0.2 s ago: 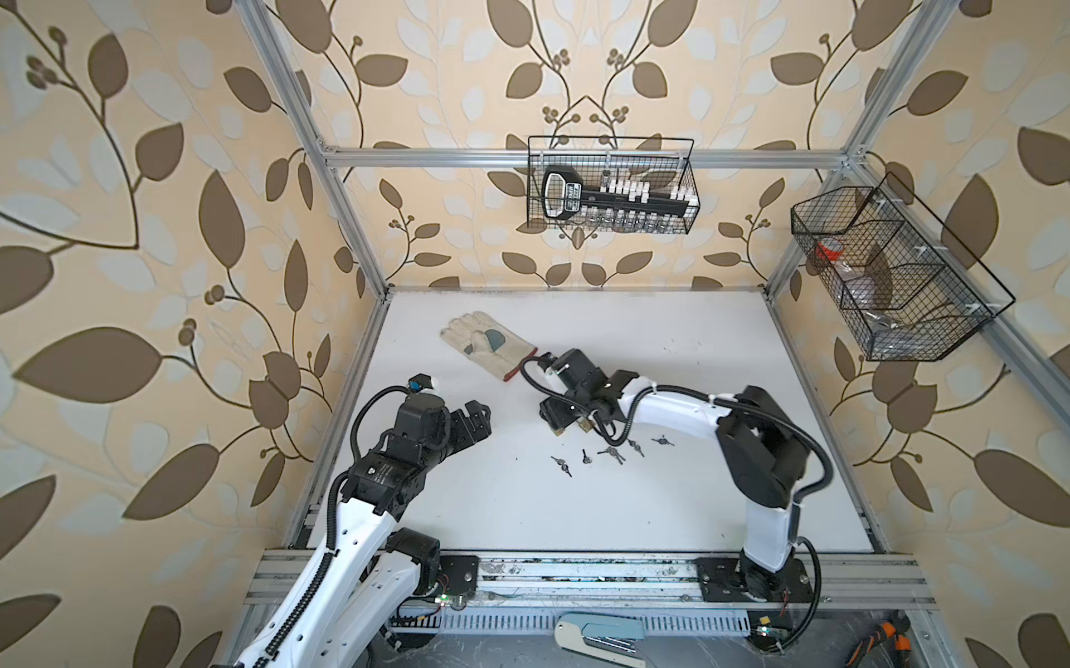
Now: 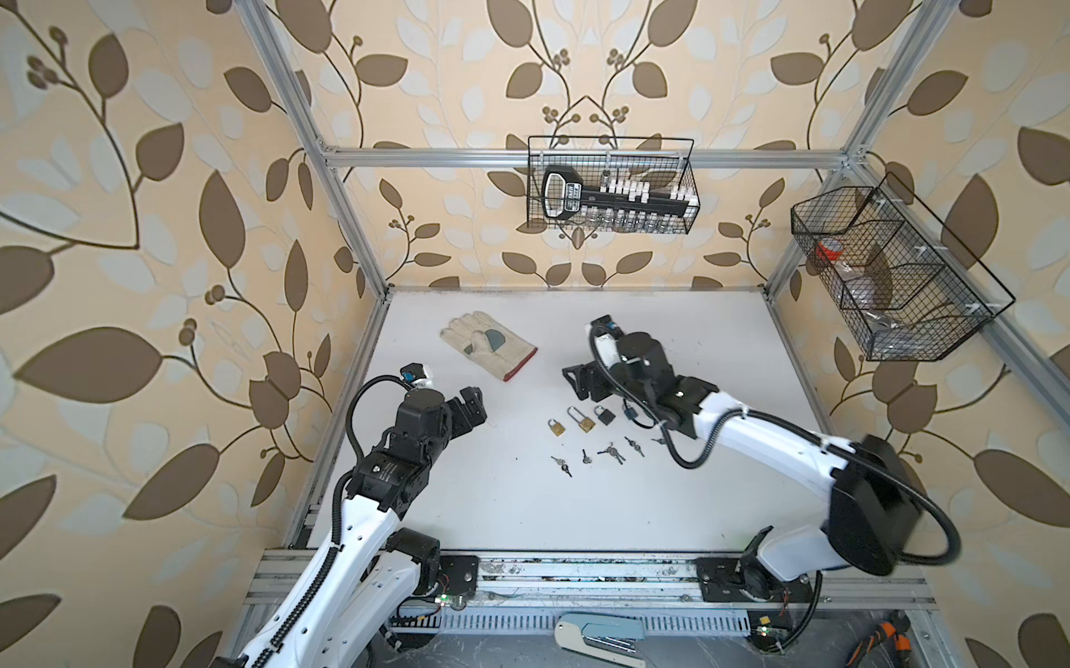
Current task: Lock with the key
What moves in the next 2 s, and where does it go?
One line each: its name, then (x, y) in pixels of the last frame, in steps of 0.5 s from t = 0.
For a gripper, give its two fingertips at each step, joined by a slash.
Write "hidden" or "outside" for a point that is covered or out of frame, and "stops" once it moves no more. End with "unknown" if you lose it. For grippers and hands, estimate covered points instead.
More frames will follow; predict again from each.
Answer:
robot's right gripper: (565, 372)/(594, 359) (679, 383)/(723, 381) (702, 377)/(745, 380) stops

